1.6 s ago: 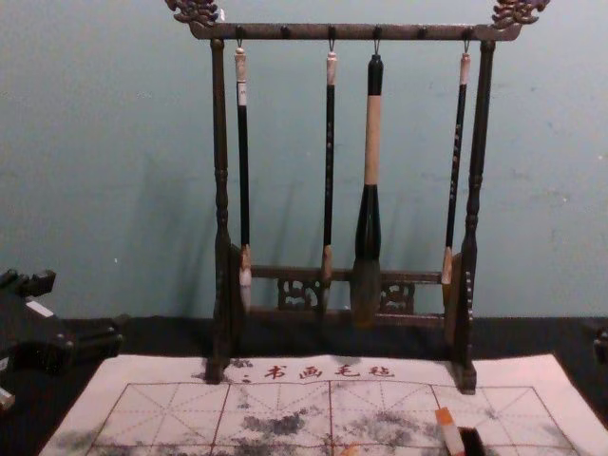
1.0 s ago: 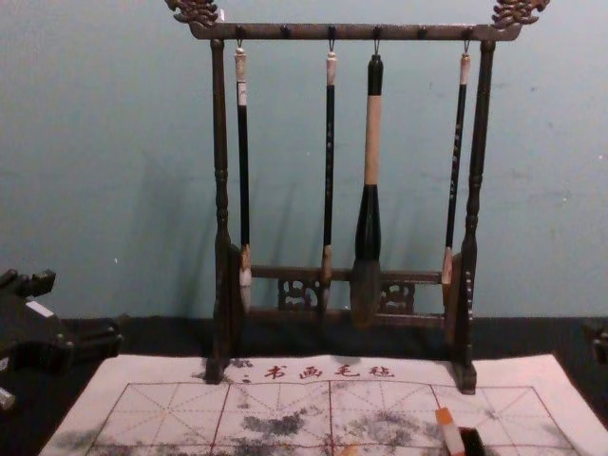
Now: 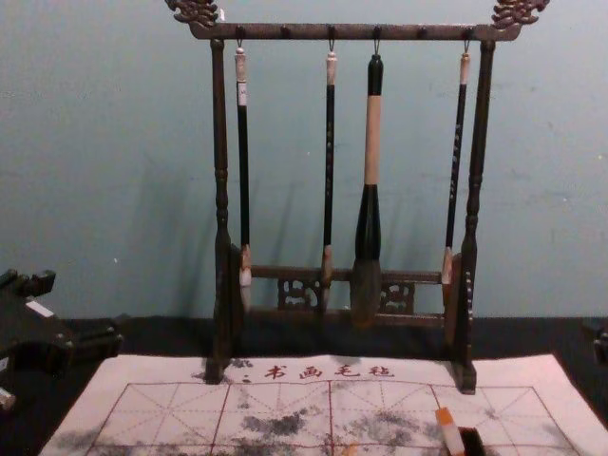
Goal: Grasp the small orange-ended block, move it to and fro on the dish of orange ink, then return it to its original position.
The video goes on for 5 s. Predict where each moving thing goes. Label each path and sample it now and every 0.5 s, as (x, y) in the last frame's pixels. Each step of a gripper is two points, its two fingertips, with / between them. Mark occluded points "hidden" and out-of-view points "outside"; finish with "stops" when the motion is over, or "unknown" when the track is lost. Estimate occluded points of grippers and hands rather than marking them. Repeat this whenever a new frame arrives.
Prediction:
small orange-ended block: (451, 437) (451, 437) (451, 437) (451, 437) (451, 437) (451, 437) (451, 437) (453, 436) (456, 435) (456, 424) (452, 399)
robot's right gripper: (589, 328)/outside (590, 337)/outside (538, 407)/outside outside/(533, 403) outside/(485, 387) (405, 454)/(478, 387) (408, 450)/(474, 389) (424, 434)/(458, 403) (438, 425)/(450, 415) (443, 419)/(454, 409) (470, 357)/(483, 350)

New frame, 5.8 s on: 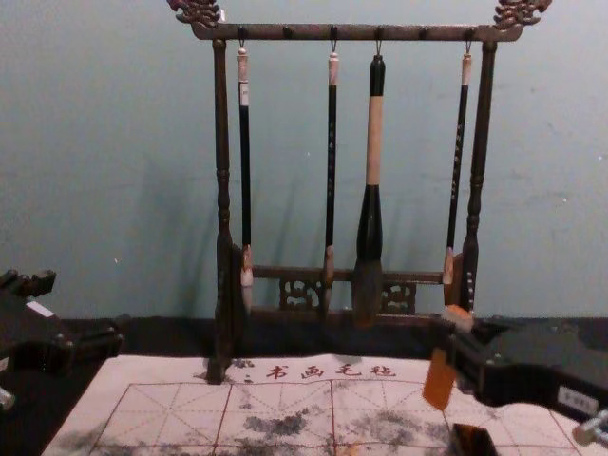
small orange-ended block: (447, 359) (373, 401) (351, 426) (343, 426) (338, 430) (336, 435) (344, 436) (357, 438) (357, 447) (335, 453) (311, 450)
robot's right gripper: (438, 326)/(449, 321) (366, 370)/(375, 363) (341, 402)/(350, 394) (330, 401)/(340, 394) (325, 409)/(335, 402) (324, 417)/(333, 409) (333, 416)/(343, 408) (347, 418)/(356, 411) (346, 434)/(356, 426) (323, 443)/(333, 434) (298, 441)/(308, 432)

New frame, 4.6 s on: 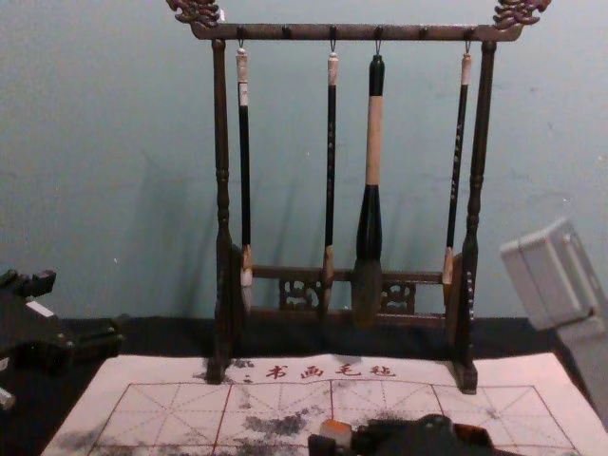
small orange-ended block: (331, 454) (306, 449) (301, 440) (325, 439) (349, 438) (367, 440) (355, 453) (322, 454) (312, 445) (317, 438) (339, 434)
robot's right gripper: (317, 444)/(327, 436) (294, 439)/(304, 430) (290, 423)/(301, 416) (315, 414)/(325, 407) (345, 413)/(355, 406) (357, 424)/(367, 417) (343, 443)/(353, 435) (309, 443)/(319, 435) (294, 432)/(304, 424) (304, 420)/(315, 413) (332, 411)/(342, 405)

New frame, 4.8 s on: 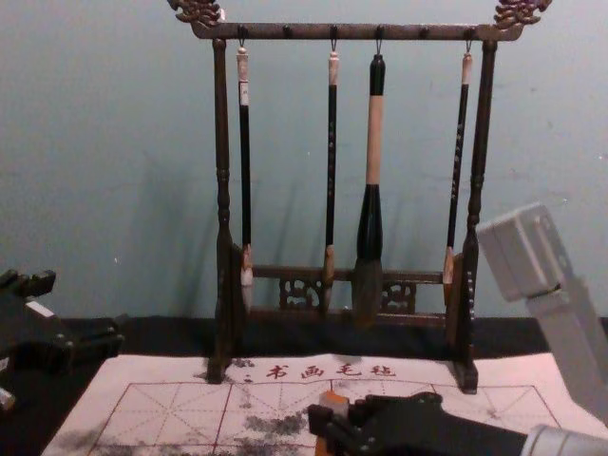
small orange-ended block: (329, 433) (355, 434) (362, 447) (340, 447) (318, 446) (320, 439) (333, 423) (346, 389) (385, 333) (434, 356) (482, 380)
robot's right gripper: (319, 413)/(329, 406) (346, 414)/(356, 407) (351, 434)/(361, 427) (330, 448)/(340, 441) (299, 438)/(310, 431) (304, 420)/(315, 414) (325, 409)/(335, 403) (332, 355)/(343, 350) (386, 286)/(397, 282) (474, 311)/(485, 308) (499, 354)/(510, 351)

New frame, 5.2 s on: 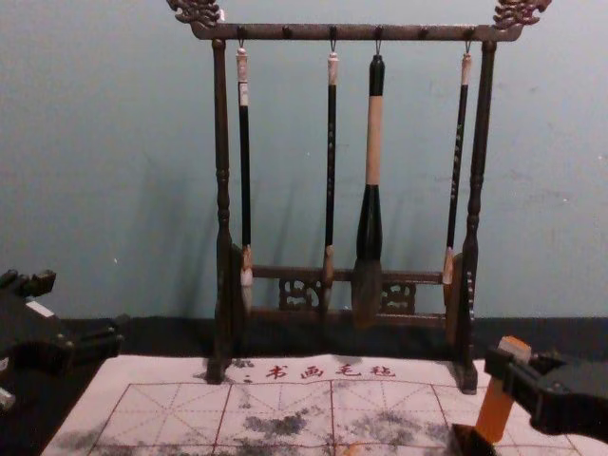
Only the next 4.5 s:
small orange-ended block: (502, 390) (495, 402) (489, 414) (483, 424) (481, 427) (483, 430) stops
robot's right gripper: (496, 355)/(507, 352) (488, 368)/(499, 365) (483, 380)/(494, 377) (474, 397)/(485, 394) (473, 397)/(484, 393) (465, 398)/(488, 390) (445, 404)/(504, 383) (438, 397)/(511, 372) (506, 318)/(586, 296) (514, 360)/(591, 335)

